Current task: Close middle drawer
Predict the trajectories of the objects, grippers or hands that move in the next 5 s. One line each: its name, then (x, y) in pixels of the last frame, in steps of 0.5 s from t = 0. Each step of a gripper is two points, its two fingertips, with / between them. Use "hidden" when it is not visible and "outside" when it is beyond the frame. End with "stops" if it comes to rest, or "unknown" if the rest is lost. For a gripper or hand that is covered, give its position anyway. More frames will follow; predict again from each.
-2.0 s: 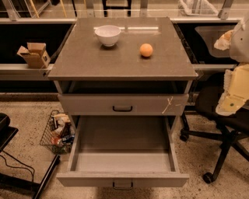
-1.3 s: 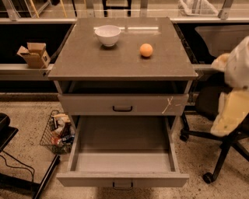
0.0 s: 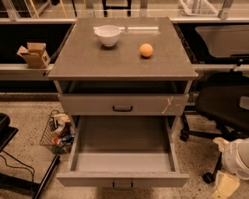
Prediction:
grey drawer with black handle: (123, 151) (123, 151) (123, 151) (123, 151) (123, 151) (123, 151) (123, 151) (123, 149) (123, 147) (123, 143) (123, 138)
robot gripper: (215, 140)/(215, 197) (212, 144)/(212, 197) (203, 157)/(205, 197) (190, 181)/(192, 197) (176, 189)/(177, 197) (161, 190)/(162, 196) (155, 191)/(156, 195) (151, 187)/(152, 191) (148, 184)/(149, 188) (147, 177)/(148, 181) (146, 170)/(147, 173)

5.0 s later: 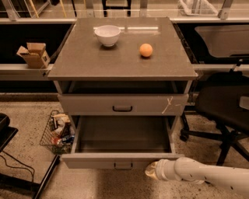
grey drawer with black handle: (123, 138) (123, 134) (123, 129) (123, 128) (123, 126) (124, 123) (124, 121) (124, 121) (124, 120) stops
robot gripper: (146, 170)/(147, 173) (148, 163)/(148, 166) (149, 159)/(149, 162) (153, 154)/(153, 156) (155, 149)/(155, 152) (155, 147)/(155, 150) (157, 143)/(157, 146) (158, 141)/(156, 148) (160, 137)/(153, 154) (165, 132)/(153, 158) (161, 136)/(154, 152)

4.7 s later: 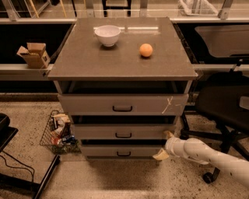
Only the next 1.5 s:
robot gripper: (165, 132)/(153, 157) (159, 138)/(154, 150) (160, 141)/(158, 147) (165, 141)/(164, 145)

